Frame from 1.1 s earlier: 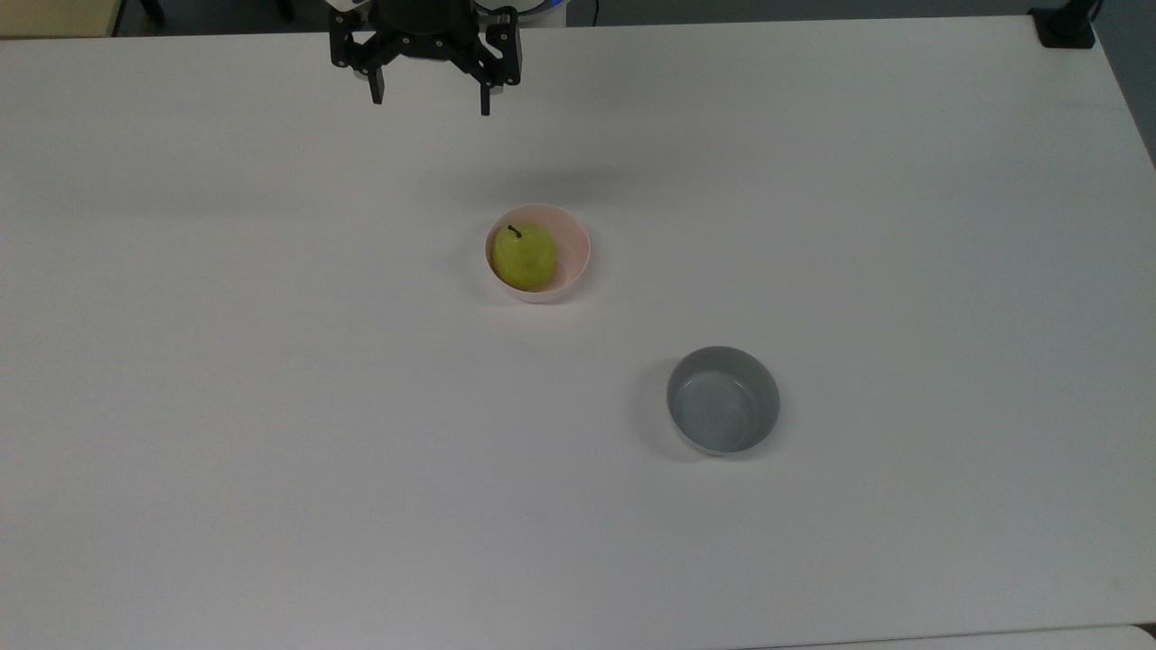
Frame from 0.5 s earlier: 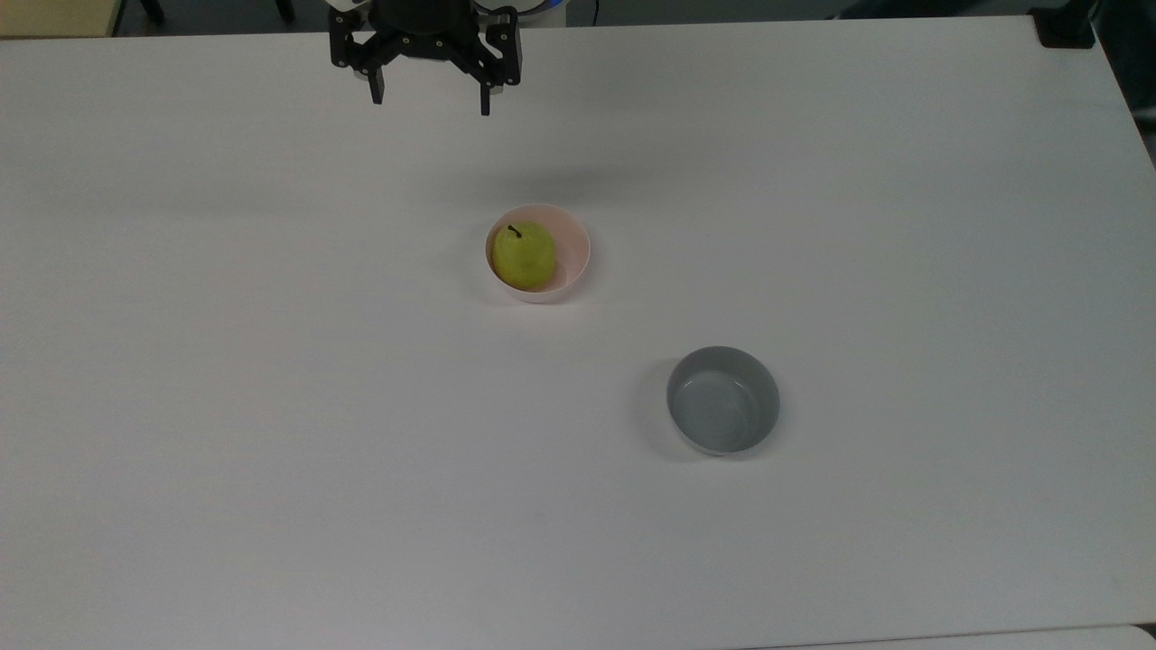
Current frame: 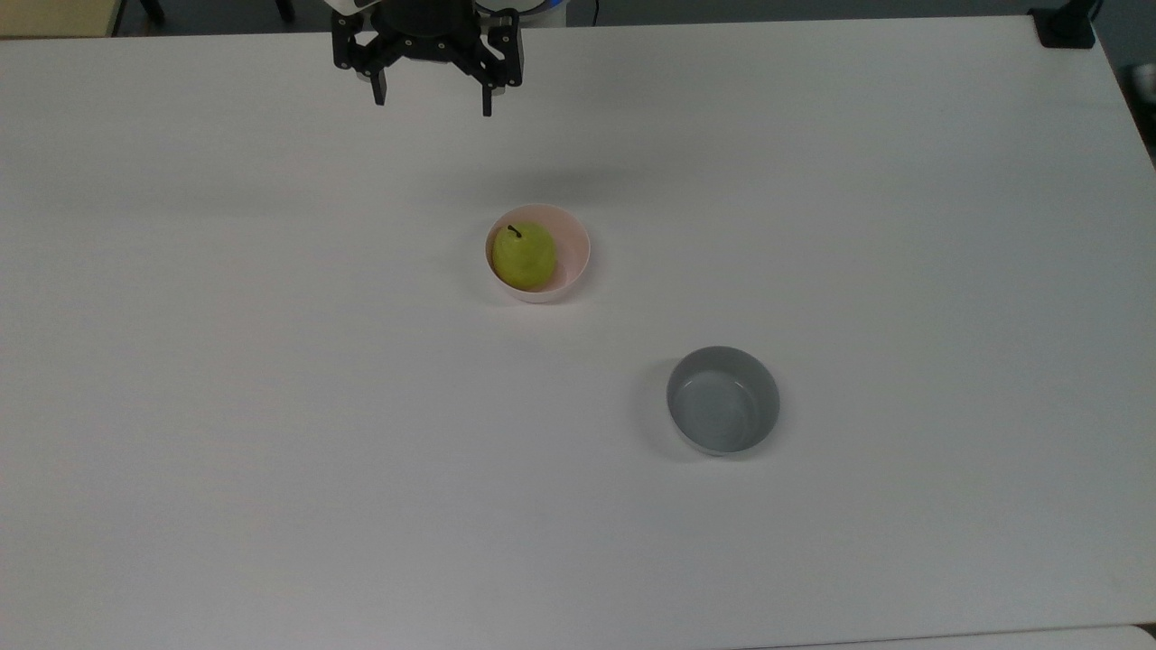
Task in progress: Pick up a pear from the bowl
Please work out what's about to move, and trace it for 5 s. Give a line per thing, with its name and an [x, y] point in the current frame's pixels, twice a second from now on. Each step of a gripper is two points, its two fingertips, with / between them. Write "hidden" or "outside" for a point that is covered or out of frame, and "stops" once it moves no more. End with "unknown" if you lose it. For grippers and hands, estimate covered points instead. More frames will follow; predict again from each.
green pear: [526, 256] [526, 256] [526, 256] [526, 256] [529, 256] [537, 253] [538, 252] [536, 242] [513, 188] [405, 211] [355, 305]
black two-finger gripper: [379, 105]/[488, 116] [431, 138]/[530, 140] [467, 207]/[555, 197] [493, 247]/[572, 233] [500, 260]/[571, 248] [508, 262]/[570, 251] [511, 263]/[567, 252] [509, 249]/[569, 238] [481, 196]/[546, 187] [368, 216]/[439, 214] [319, 307]/[388, 310]

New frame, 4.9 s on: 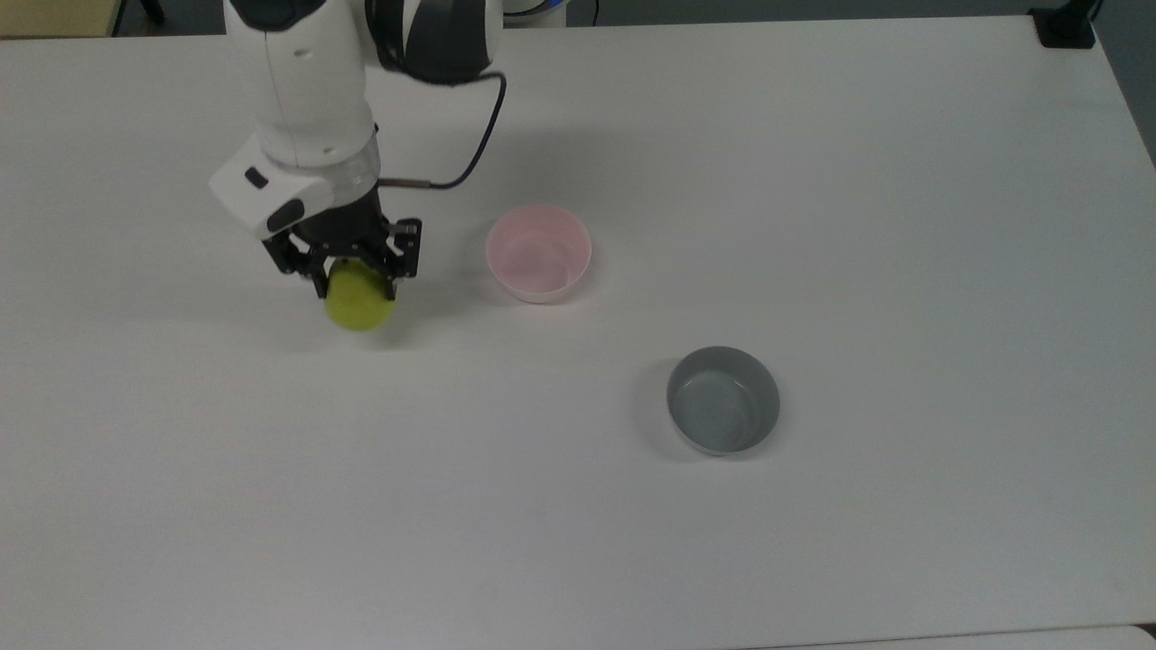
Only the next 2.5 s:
green pear: [358, 294] [345, 337] [352, 312] stops
black two-finger gripper: [321, 298]/[392, 300] [309, 337]/[376, 342] [314, 312]/[381, 317] [306, 294]/[396, 301] [335, 230]/[432, 242] [419, 130]/[524, 141]

